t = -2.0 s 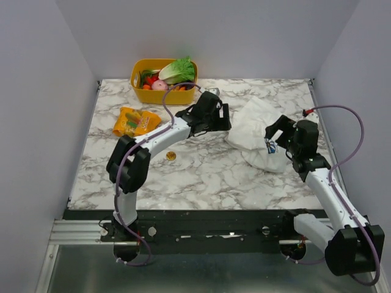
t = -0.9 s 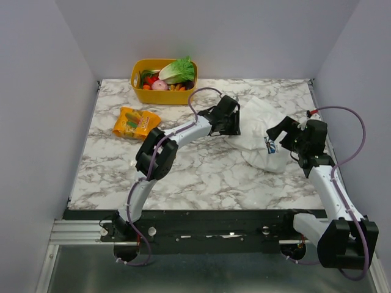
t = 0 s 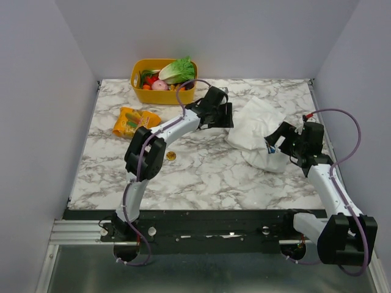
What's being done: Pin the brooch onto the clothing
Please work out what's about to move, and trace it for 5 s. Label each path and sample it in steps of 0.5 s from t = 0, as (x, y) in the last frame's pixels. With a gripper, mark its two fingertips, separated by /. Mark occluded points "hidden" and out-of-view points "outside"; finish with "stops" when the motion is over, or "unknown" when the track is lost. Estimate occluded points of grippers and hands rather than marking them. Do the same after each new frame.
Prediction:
white T-shirt with daisy print: (258, 134) (258, 134) (258, 134) (259, 132) (256, 123) (253, 140) (236, 156) stops
robot's left gripper: (222, 126)/(233, 126) (226, 135)/(234, 135) (239, 140)/(239, 140) (269, 99)/(269, 99) (284, 82)/(284, 82) (280, 91)/(280, 91) (260, 59)/(260, 59) (242, 87)/(256, 87) (204, 120)/(221, 121) (187, 171)/(202, 170) (190, 174)/(205, 174)
robot's right gripper: (267, 138)/(283, 146) (267, 139)/(282, 147) (267, 139)/(283, 146) (274, 130)/(291, 136) (284, 125)/(303, 131) (285, 125)/(305, 131) (284, 125)/(303, 132) (277, 131)/(295, 138) (265, 145)/(281, 150) (229, 190)/(246, 186) (231, 186)/(231, 186)

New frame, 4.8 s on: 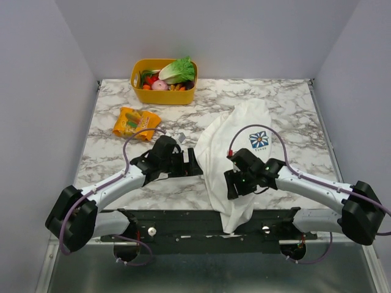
white T-shirt with daisy print: (236, 157) (237, 154) (237, 149) (237, 148) (237, 147) (237, 146) (237, 145) stops
robot's left gripper: (187, 174)/(203, 173) (193, 177)/(208, 177) (204, 182)/(218, 182) (205, 178)/(219, 178) (187, 170)/(201, 167) (180, 171)/(194, 168) (198, 172)/(212, 173) (214, 174)/(226, 173) (214, 171)/(227, 172) (209, 168)/(224, 171) (218, 169)/(218, 169)
robot's right gripper: (229, 196)/(239, 193) (232, 171)/(232, 171) (236, 155)/(236, 155) (232, 151)/(243, 148) (220, 194)/(229, 188) (229, 191)/(229, 191) (233, 159)/(233, 159) (240, 149)/(240, 149) (238, 149)/(238, 149) (237, 150)/(237, 150) (234, 144)/(241, 143)

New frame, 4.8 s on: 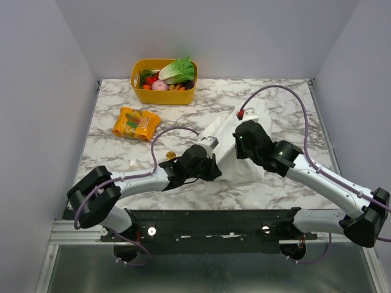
white T-shirt with daisy print: (239, 143) (233, 143) (228, 140) (224, 137) (223, 137) (222, 136) (220, 133) (222, 138) (224, 141) (228, 135) (244, 113)
robot's left gripper: (221, 173)/(221, 173) (192, 144)/(192, 144) (186, 126)/(186, 126) (188, 116)/(188, 116) (192, 120)/(192, 120) (195, 117)/(195, 117) (195, 121)/(195, 121) (181, 134)/(181, 134) (181, 134)/(181, 134) (183, 122)/(183, 122) (207, 84)/(207, 84)
robot's right gripper: (238, 145)/(238, 145) (224, 153)/(241, 147) (230, 171)/(245, 167) (233, 172)/(245, 169) (228, 169)/(233, 167) (233, 156)/(233, 156) (237, 133)/(237, 133) (219, 162)/(231, 157) (222, 165)/(233, 161) (241, 157)/(241, 157) (314, 115)/(314, 115)

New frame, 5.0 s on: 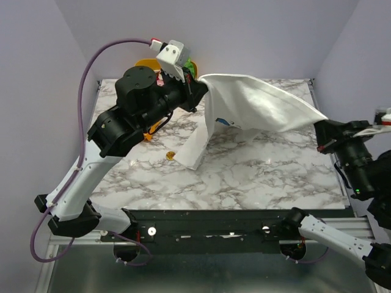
white T-shirt with daisy print: (244, 113) (252, 134) (249, 134) (252, 103) (255, 69) (267, 103) (245, 137) (252, 89) (255, 83) (251, 121) (243, 136)
robot's left gripper: (207, 84)/(207, 84) (203, 72)/(203, 72) (233, 57)/(233, 57) (223, 14)/(223, 14) (211, 9)/(211, 9) (193, 15)/(193, 15) (221, 29)/(221, 29) (215, 7)/(215, 7) (213, 32)/(213, 32) (196, 132)/(196, 132) (201, 164)/(201, 164)
robot's right gripper: (314, 115)/(314, 115) (341, 110)/(341, 110) (322, 94)/(322, 94) (310, 47)/(310, 47) (338, 32)/(338, 32) outside (336, 51)/(336, 51) (316, 15)/(316, 15) (315, 52)/(315, 52) (296, 142)/(296, 142) (284, 164)/(284, 164)

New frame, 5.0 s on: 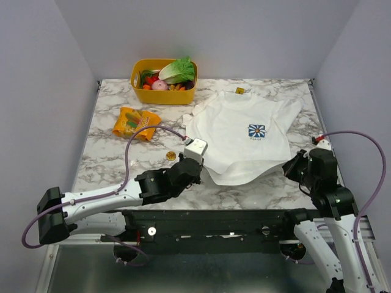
white T-shirt with daisy print: (243, 136) (242, 140) (241, 146) (239, 155) stops
robot's left gripper: (201, 164)/(201, 164) (196, 180)/(196, 180) (194, 199)/(194, 199) (185, 201)/(194, 206) (177, 188)/(197, 197) (186, 139)/(207, 143) (208, 136)/(225, 142) (207, 145)/(223, 151) (207, 147)/(223, 153) stops
robot's right gripper: (284, 164)/(284, 164) (284, 181)/(284, 181) (287, 191)/(287, 191) (278, 186)/(298, 193) (272, 173)/(292, 179) (264, 131)/(283, 137) (267, 118)/(283, 122) (270, 115)/(284, 119) (277, 123)/(277, 123) (292, 115)/(292, 115) (307, 135)/(310, 137)

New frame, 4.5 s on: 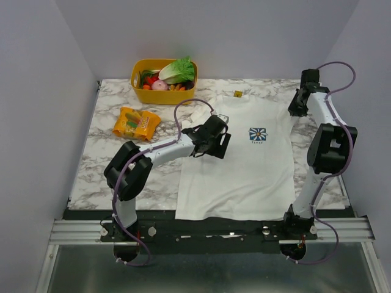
robot's left gripper: (207, 148)/(222, 154) (206, 149)/(221, 155) (203, 140)/(219, 146) (205, 150)/(205, 150) (202, 160)/(202, 160) (203, 163)/(203, 163) (201, 147)/(206, 149) (170, 121)/(179, 120) (176, 128)/(184, 126) (182, 123)/(182, 123) (180, 118)/(181, 117)
robot's right gripper: (292, 115)/(292, 115) (307, 135)/(310, 137) (285, 110)/(304, 119) (243, 146)/(243, 146) (238, 163)/(238, 163) (240, 166)/(240, 166) (246, 161)/(246, 161) (246, 155)/(246, 155) (246, 159)/(246, 159) (246, 161)/(246, 161) (246, 166)/(246, 166)

